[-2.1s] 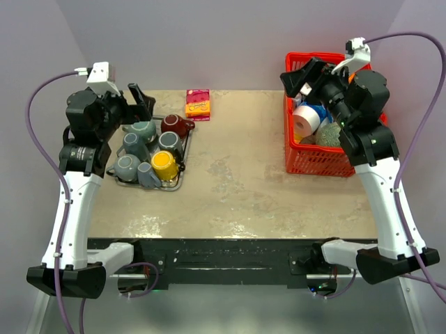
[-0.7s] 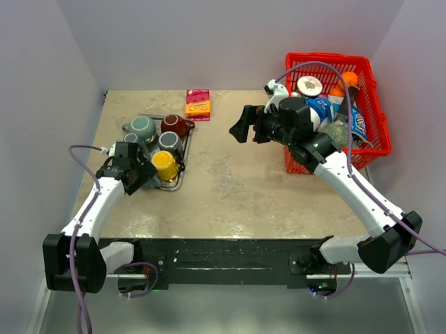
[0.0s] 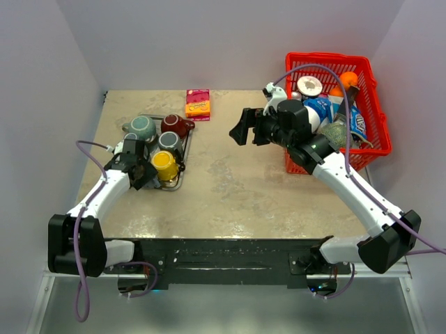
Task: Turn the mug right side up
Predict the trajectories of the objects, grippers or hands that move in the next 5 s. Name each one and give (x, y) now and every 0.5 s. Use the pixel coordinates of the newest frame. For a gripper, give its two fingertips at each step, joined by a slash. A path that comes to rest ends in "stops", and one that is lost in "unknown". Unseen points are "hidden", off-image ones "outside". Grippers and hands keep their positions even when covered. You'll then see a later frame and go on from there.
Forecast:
small blue-grey patterned mug: (148, 177) (147, 177) (147, 178) (146, 181) (147, 176) (160, 146) (179, 107) (182, 99) (184, 95) (201, 96) hidden
robot's left gripper: (144, 183)/(153, 175) (146, 181)/(152, 176) (147, 181)/(151, 178) (146, 183)/(149, 180) (145, 185)/(148, 183) (163, 148)/(165, 146) (177, 118)/(178, 116) (178, 110)/(178, 109) (182, 109)/(182, 108) (181, 119)/(188, 112) (157, 150)/(177, 140)
robot's right gripper: (230, 133)/(252, 130) (231, 135)/(253, 132) (231, 136)/(253, 133) (229, 137)/(250, 134) (223, 141)/(242, 138) (208, 146)/(222, 145) (191, 135)/(199, 140) (186, 120)/(188, 123) (186, 112)/(186, 113) (193, 117)/(194, 118) (227, 118)/(229, 118)

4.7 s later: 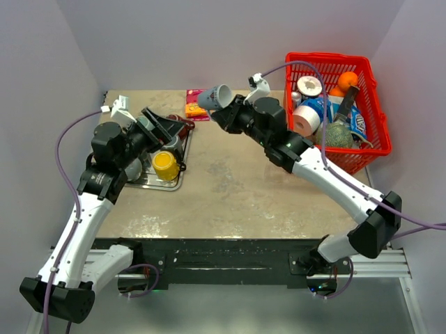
small blue-grey patterned mug: (215, 98) hidden hidden hidden hidden (210, 127) stops
robot's left gripper: (169, 132)/(183, 123) (151, 158)/(172, 147) (148, 165)/(171, 156) (149, 167)/(172, 159) (152, 170)/(174, 162) (159, 171)/(180, 163) (169, 174)/(185, 160) (172, 179)/(184, 163) (171, 179)/(181, 161) (170, 179)/(178, 163) (172, 179)/(176, 172)
robot's right gripper: (214, 114)/(216, 114) (223, 129)/(225, 129) (215, 138)/(217, 137) (210, 139)/(219, 137) (202, 133)/(224, 129) (219, 121)/(245, 119) (231, 140)/(256, 137) (242, 140)/(269, 139) (248, 140)/(274, 139) (249, 142)/(275, 141) (249, 144)/(274, 143)

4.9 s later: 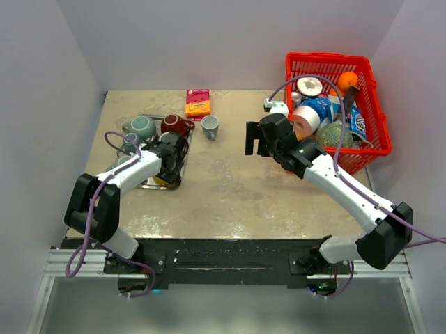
yellow mug: (164, 172) (165, 171) (167, 166) (183, 137) (202, 116) (205, 109) (207, 109) (208, 108) (231, 111) (240, 123) (236, 127)
robot's left gripper: (172, 179)/(176, 171) (173, 176)/(175, 174) (174, 174)/(175, 172) (189, 153)/(190, 152) (207, 134)/(208, 134) (208, 131)/(209, 131) (209, 133)/(210, 134) (210, 131)/(211, 134) (190, 133)/(208, 134) (170, 150)/(193, 146) (164, 154)/(188, 151)
robot's right gripper: (249, 144)/(274, 143) (248, 145)/(274, 144) (233, 148)/(257, 144) (213, 154)/(230, 151) (206, 146)/(218, 148) (215, 135)/(222, 134) (213, 131)/(215, 130) (212, 130)/(212, 129) (230, 122)/(233, 123) (246, 138)/(249, 137) (236, 136)/(239, 135)

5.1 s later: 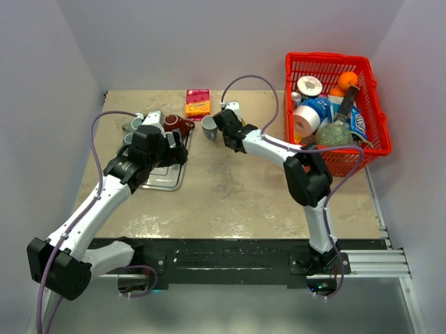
dark grey mug with wavy lines: (171, 145) (171, 145) hidden hidden hidden hidden hidden (190, 129) (204, 120) (219, 104) (221, 99)
robot's left gripper: (162, 155)/(186, 152) (161, 159)/(186, 156) (162, 167)/(186, 163) (168, 161)/(188, 154) (170, 157)/(184, 150) (173, 153)/(177, 151) (174, 154)/(177, 152) (178, 145)/(181, 144) (201, 133)/(204, 132) (212, 116)/(213, 115) (213, 113)/(214, 112)
robot's right gripper: (234, 138)/(237, 138) (228, 134)/(237, 133) (222, 122)/(246, 120) (235, 132)/(260, 131) (239, 141)/(264, 138) (240, 143)/(265, 140) (240, 146)/(265, 144) (229, 150)/(251, 149) (213, 151)/(230, 152) (216, 132)/(225, 136) (218, 121)/(220, 124)

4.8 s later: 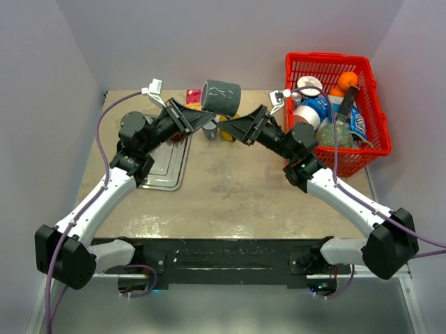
dark grey mug with wavy lines: (221, 99) (220, 100) (221, 104) (239, 107) hidden hidden hidden hidden (256, 127) stops
robot's left gripper: (213, 115)/(214, 114) (213, 119)/(213, 118) (213, 121)/(213, 119) (199, 129)/(212, 123) (181, 140)/(201, 133) (175, 142)/(198, 135) (173, 143)/(196, 137) (170, 144)/(193, 138) (158, 146)/(181, 139) (123, 152)/(146, 140) (102, 174)/(111, 151)
robot's right gripper: (218, 123)/(221, 126) (218, 120)/(219, 123) (218, 123)/(219, 123) (238, 125)/(241, 126) (257, 144)/(261, 144) (250, 142)/(253, 142) (258, 141)/(261, 141) (254, 139)/(260, 139) (246, 135)/(264, 135) (245, 126)/(269, 127) (246, 145)/(269, 146)

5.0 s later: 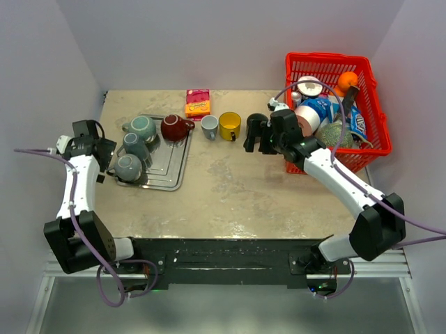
round grey-blue mug: (128, 168) (128, 168) (129, 168) (131, 169) (140, 171) (156, 168) (181, 152) (210, 162) (217, 165) (218, 167) (218, 168)
robot's left gripper: (103, 175)/(111, 152) (108, 179)/(110, 157) (111, 180)/(112, 163) (114, 171)/(114, 168) (120, 172)/(120, 168) (139, 164)/(140, 160) (172, 129)/(175, 128) (213, 141)/(215, 141) (220, 142)/(221, 143) (222, 144)/(222, 145) (214, 135)/(222, 146)
robot's right gripper: (246, 145)/(268, 146) (246, 146)/(269, 146) (246, 146)/(269, 146) (247, 145)/(270, 146) (247, 145)/(270, 146) (244, 145)/(267, 146) (219, 139)/(231, 135) (217, 135)/(226, 127) (223, 147)/(225, 136) (224, 145)/(224, 143) (225, 146)/(226, 145)

